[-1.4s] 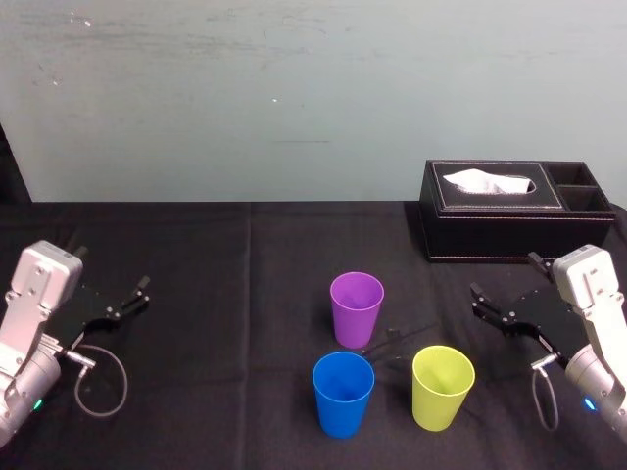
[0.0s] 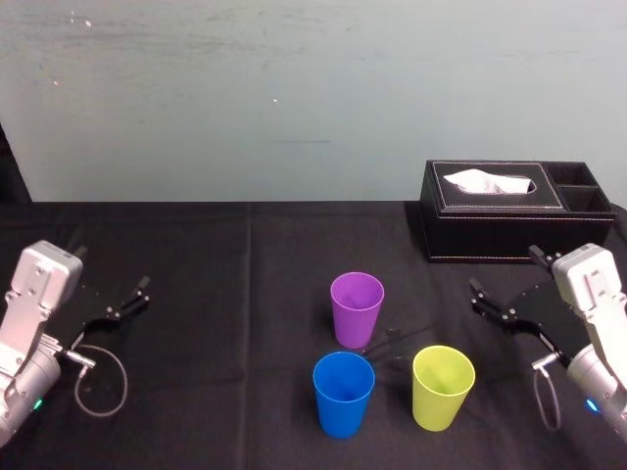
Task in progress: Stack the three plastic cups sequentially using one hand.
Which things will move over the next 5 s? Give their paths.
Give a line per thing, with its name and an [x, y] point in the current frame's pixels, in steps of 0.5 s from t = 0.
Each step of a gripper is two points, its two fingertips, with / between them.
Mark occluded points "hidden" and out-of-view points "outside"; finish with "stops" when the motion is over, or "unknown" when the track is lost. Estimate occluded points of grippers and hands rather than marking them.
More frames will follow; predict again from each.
robot's right gripper: [475, 278]/[530, 249] [500, 325]/[558, 294] [497, 408]/[552, 379] [459, 425]/[512, 394] [429, 419]/[482, 389] [419, 405]/[473, 376] [408, 401]/[461, 373] [403, 395]/[454, 368] [402, 393]/[453, 366] [407, 390]/[460, 364] [407, 389]/[460, 364]

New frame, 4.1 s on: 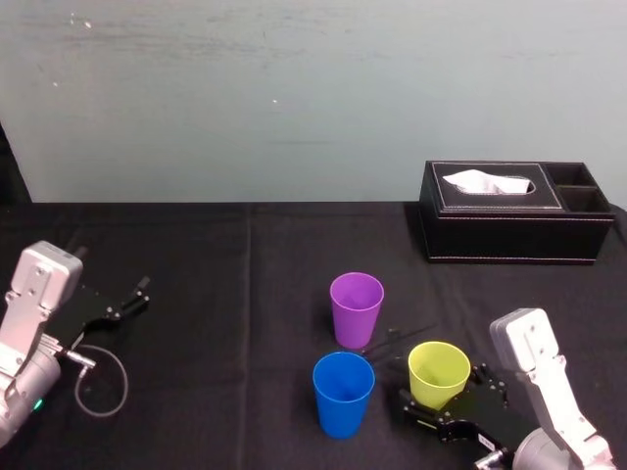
lime green plastic cup: [437, 383] [440, 383] [440, 383] [441, 381] [446, 373] [444, 337] [425, 286] [388, 260] [362, 250] [357, 259] [354, 262]
robot's right gripper: [403, 392]/[455, 365] [408, 390]/[460, 364] [406, 389]/[459, 364] [406, 389]/[459, 364] [413, 385]/[451, 367] [416, 351]/[455, 331] [385, 276]/[423, 254] [347, 252]/[382, 230] [334, 260]/[368, 240] [330, 270]/[364, 249] [327, 273]/[360, 252]

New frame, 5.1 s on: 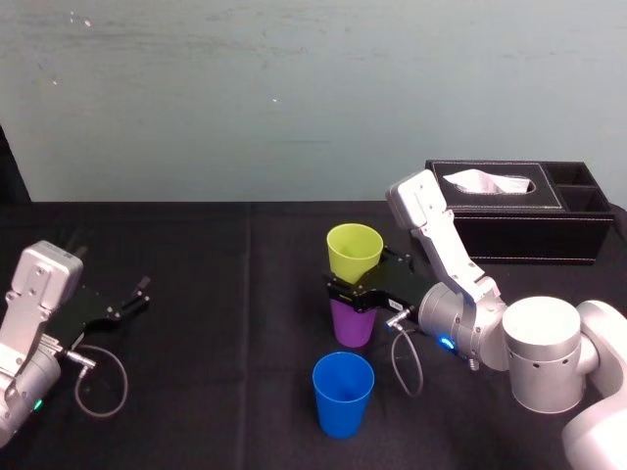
lime green plastic cup: [354, 262] [356, 285] [358, 303] stops
robot's right gripper: [327, 272]/[360, 252] [325, 274]/[364, 250] [322, 277]/[368, 248] [325, 262]/[373, 233] [341, 278]/[390, 247] [373, 346]/[420, 311] [398, 420]/[443, 382] [367, 439]/[411, 397] [339, 432]/[383, 391] [326, 427]/[371, 387] [316, 421]/[361, 381]

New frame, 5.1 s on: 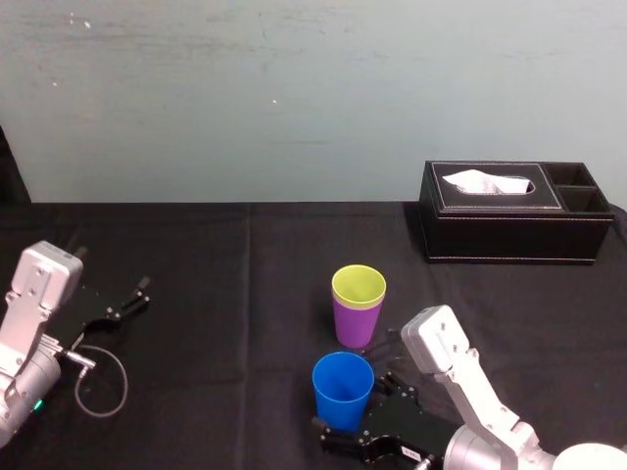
blue plastic cup: [343, 394] [343, 394] [343, 394] [343, 392] [342, 388] [345, 369] [354, 316] [359, 265] [361, 250] [361, 255] [361, 259]
robot's right gripper: [315, 420]/[360, 380] [310, 415]/[357, 376] [303, 417]/[349, 378] [305, 415]/[348, 379] [309, 410]/[343, 382] [321, 381]/[355, 355] [325, 326]/[360, 302] [330, 270]/[366, 249] [333, 257]/[368, 238] [334, 264]/[368, 247] [334, 267]/[368, 250]

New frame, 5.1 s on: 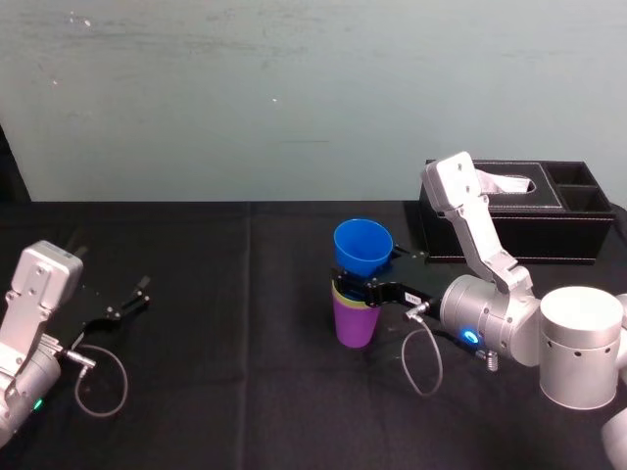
blue plastic cup: [362, 259] [362, 261] [359, 294] stops
robot's right gripper: [335, 267]/[369, 250] [336, 269]/[370, 252] [331, 272]/[377, 250] [336, 263]/[384, 239] [393, 253]/[448, 235] [431, 302]/[487, 290] [430, 312]/[486, 300] stops

